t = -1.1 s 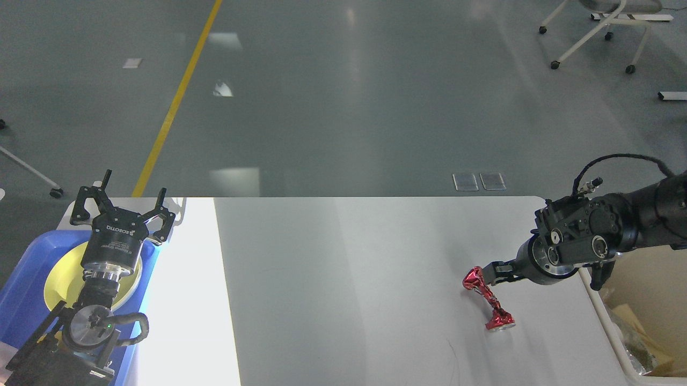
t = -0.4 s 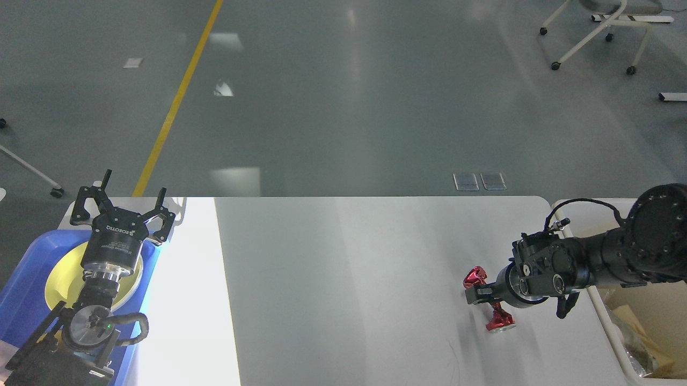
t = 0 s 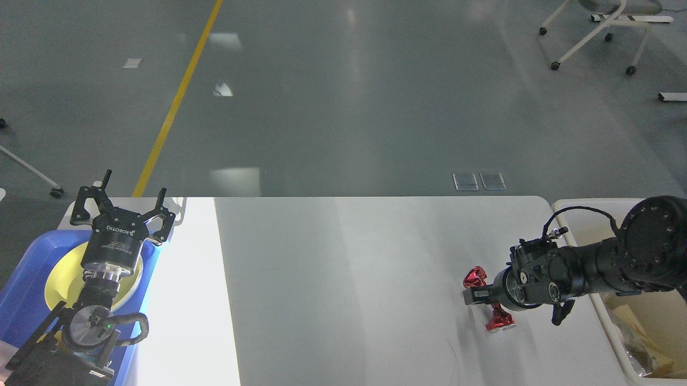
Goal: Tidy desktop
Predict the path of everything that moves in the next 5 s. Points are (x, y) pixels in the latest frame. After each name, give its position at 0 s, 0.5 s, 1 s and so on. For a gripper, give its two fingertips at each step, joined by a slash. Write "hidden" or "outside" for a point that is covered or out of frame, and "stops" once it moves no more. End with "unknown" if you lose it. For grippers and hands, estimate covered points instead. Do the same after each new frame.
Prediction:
crushed red can: (488, 299) (490, 299) (497, 297) (517, 274) (549, 255) (590, 268) (636, 297) (655, 312) (654, 318) (618, 311) (614, 298)
robot's right gripper: (480, 298)/(500, 297) (490, 301)/(490, 301) (494, 300)/(494, 300) (512, 277)/(512, 277) (542, 256)/(542, 256) (630, 263)/(630, 263) (662, 300)/(662, 300) (661, 315)/(661, 315) (644, 303)/(684, 339) (642, 301)/(681, 336) (634, 262)/(659, 301)

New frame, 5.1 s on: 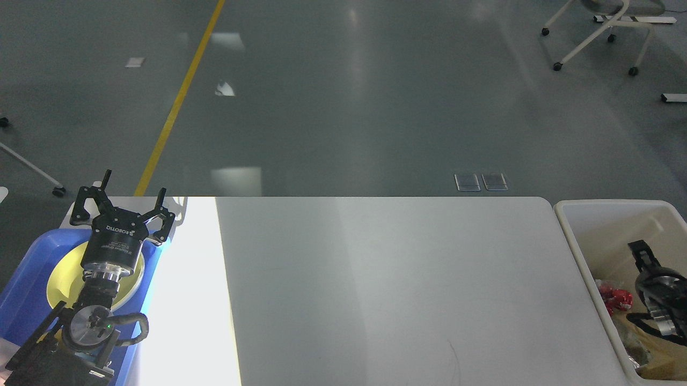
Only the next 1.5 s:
robot's right gripper: (643, 252)/(662, 292) (607, 154)/(579, 190) (554, 168)/(513, 194) (561, 185)/(518, 206)

